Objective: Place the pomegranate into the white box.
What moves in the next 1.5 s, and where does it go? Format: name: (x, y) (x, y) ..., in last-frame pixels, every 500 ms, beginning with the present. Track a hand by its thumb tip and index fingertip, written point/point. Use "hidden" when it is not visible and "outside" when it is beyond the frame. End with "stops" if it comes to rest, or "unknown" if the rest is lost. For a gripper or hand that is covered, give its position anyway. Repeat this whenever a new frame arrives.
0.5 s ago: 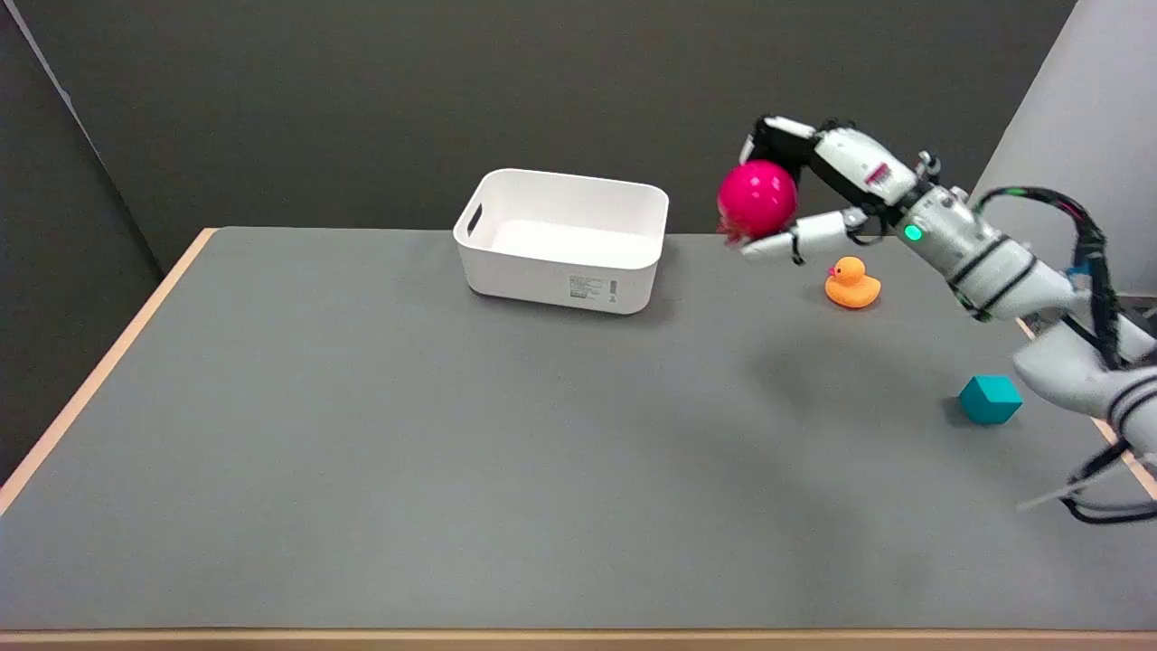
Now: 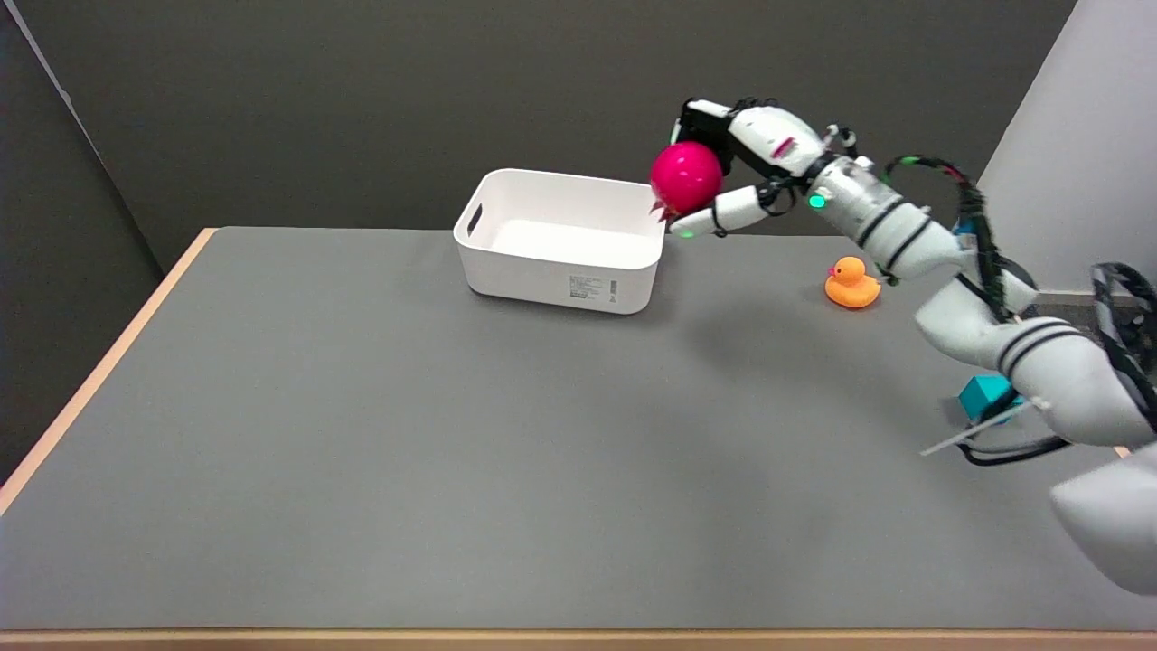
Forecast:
red pomegranate: (685, 177) (638, 183) (602, 172) (550, 219)
white robot hand: (671, 228)/(678, 146) (627, 228)/(634, 152) (595, 210)/(588, 134) (568, 183)/(569, 92)

